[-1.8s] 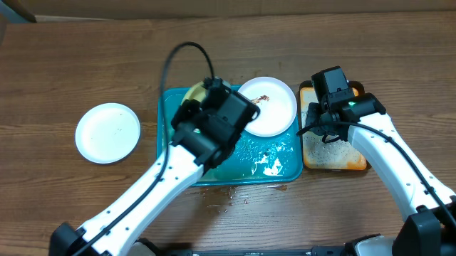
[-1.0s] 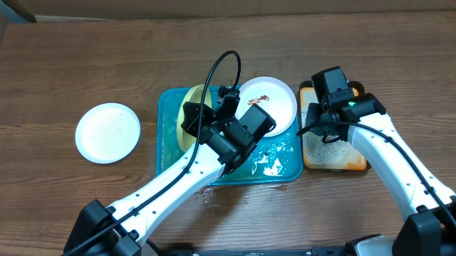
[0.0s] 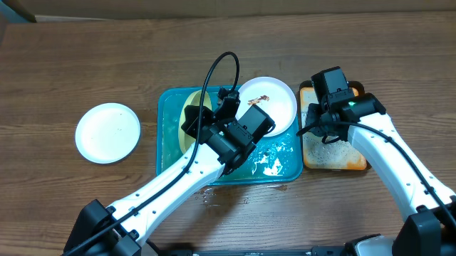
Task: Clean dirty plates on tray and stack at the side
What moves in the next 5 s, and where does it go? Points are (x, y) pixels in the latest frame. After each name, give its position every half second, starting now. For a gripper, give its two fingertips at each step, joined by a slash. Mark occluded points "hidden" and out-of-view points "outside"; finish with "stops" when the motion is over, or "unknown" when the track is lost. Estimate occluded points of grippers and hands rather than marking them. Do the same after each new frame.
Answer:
yellow plate: (195, 123) (196, 121) (192, 120) (169, 120) (141, 124) (114, 124) (111, 128) (108, 132) stops
robot's left gripper: (186, 109)/(186, 109) (191, 104)/(191, 104) (188, 104)/(188, 104) (151, 114)/(151, 114) (104, 124)/(104, 124) (79, 132)/(79, 132) (67, 142)/(90, 126) (143, 115)/(174, 107) (202, 83)/(233, 89) (230, 112)/(247, 113) (228, 128)/(243, 128)
robot's right gripper: (322, 123)/(322, 123) (322, 124)/(322, 124) (322, 124)/(322, 124) (322, 125)/(322, 125) (322, 125)/(323, 125) (323, 127)/(323, 127) (323, 127)/(323, 127) (325, 132)/(325, 132) (342, 121)/(342, 121) (342, 124)/(342, 124) (342, 126)/(342, 126)

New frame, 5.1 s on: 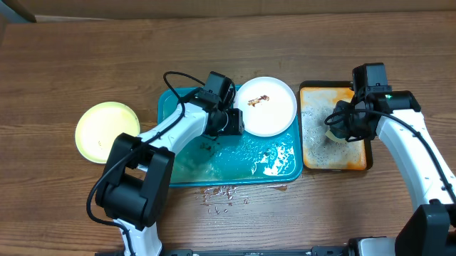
pinkish white plate: (265, 107) (266, 109) (268, 110) (261, 126) (254, 135) (249, 137) (249, 137) (249, 137) (249, 137) stops
green and yellow sponge: (337, 129) (337, 130) (337, 131) (337, 131) (336, 126) (327, 138) (326, 142) (326, 135) (325, 135) (323, 120) (306, 120)
robot's left gripper: (229, 129)/(243, 128) (237, 130)/(248, 129) (238, 130)/(243, 129) (228, 138)/(232, 138) (224, 139)/(224, 139) (216, 140)/(218, 140) (217, 140)/(217, 140) (217, 140)/(217, 140) (218, 139)/(218, 139) (220, 137)/(220, 137) (220, 137)/(220, 137)
robot's right gripper: (342, 126)/(342, 126) (342, 127)/(342, 127) (342, 128)/(342, 128) (342, 128)/(342, 128) (342, 123)/(342, 123) (330, 135)/(330, 136) (326, 136)/(326, 136) (329, 128)/(329, 128) (326, 136)/(326, 136) (322, 119)/(322, 119) (303, 121)/(303, 121)

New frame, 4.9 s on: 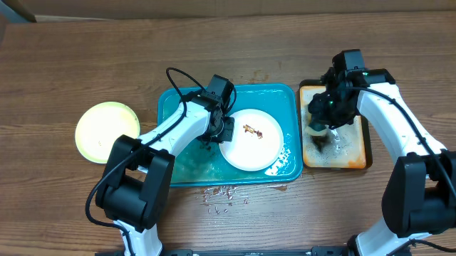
green and yellow sponge: (318, 120) (260, 119) (244, 123) (253, 129) (262, 134) (274, 132) (278, 122) (271, 128) (273, 133) (285, 134) (310, 129)
robot's right gripper: (314, 120)/(314, 120) (258, 120)/(258, 120) (244, 124)/(244, 124) (246, 131)/(247, 131) (267, 136)/(267, 136) (278, 129)/(278, 129) (287, 115)/(287, 115) (272, 123)/(273, 123) (273, 135)/(273, 135) (289, 125)/(289, 125) (316, 120)/(316, 120)

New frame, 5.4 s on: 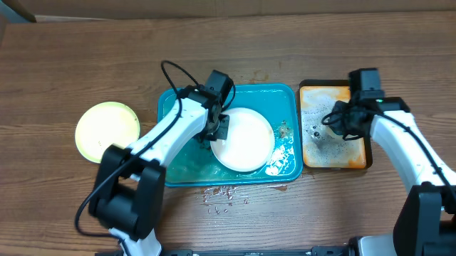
pinkish white plate: (242, 139) (210, 119) (214, 109) (217, 103) (214, 111) (203, 130) (197, 129) (171, 123) (146, 116) (130, 117) (120, 123)
green and yellow sponge: (336, 126) (328, 138) (328, 138) (328, 139) (326, 135) (324, 123) (324, 132) stops
robot's left gripper: (211, 135)/(211, 135) (182, 109)/(182, 109) (195, 98)/(195, 98) (199, 95)/(199, 95) (190, 106)/(190, 106) (175, 122)/(175, 122) (166, 126)/(166, 126) (145, 123)/(145, 123) (115, 126)/(115, 126) (68, 134)/(68, 134) (62, 145)/(63, 145)
robot's right gripper: (341, 123)/(341, 123) (329, 138)/(330, 138) (329, 138)/(329, 138) (329, 138)/(329, 138) (325, 134)/(325, 134) (324, 125)/(324, 125) (323, 131)/(329, 131) (322, 124)/(338, 126) (328, 120)/(346, 123) stops

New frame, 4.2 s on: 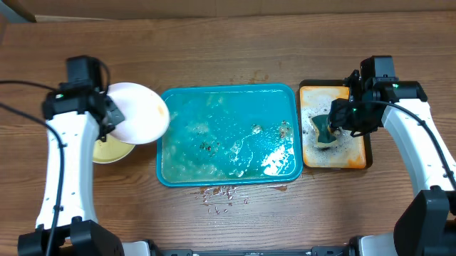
pinkish white plate: (135, 113) (126, 119) (116, 126) (107, 132) stops
robot's left gripper: (100, 128)/(100, 128) (55, 139)/(55, 139) (58, 153)/(72, 138) (90, 140)/(111, 122) (128, 154)/(160, 140) (133, 164)/(167, 153) (127, 157)/(164, 148) (124, 161)/(162, 154) stops
robot's right gripper: (329, 122)/(346, 124) (328, 123)/(346, 125) (328, 123)/(346, 125) (321, 116)/(339, 119) (307, 124)/(339, 127) (311, 132)/(344, 136) (325, 145)/(362, 146) (331, 148)/(369, 148) (330, 147)/(368, 148) (341, 135)/(382, 134) (343, 138)/(385, 133)

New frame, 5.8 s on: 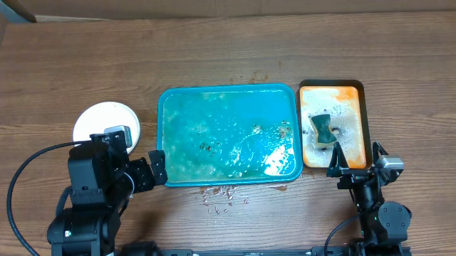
robot's left gripper: (124, 162)/(162, 154) (124, 162)/(162, 154) (124, 162)/(162, 154) (124, 164)/(163, 160) (129, 155)/(167, 154) (132, 150)/(169, 150) stops

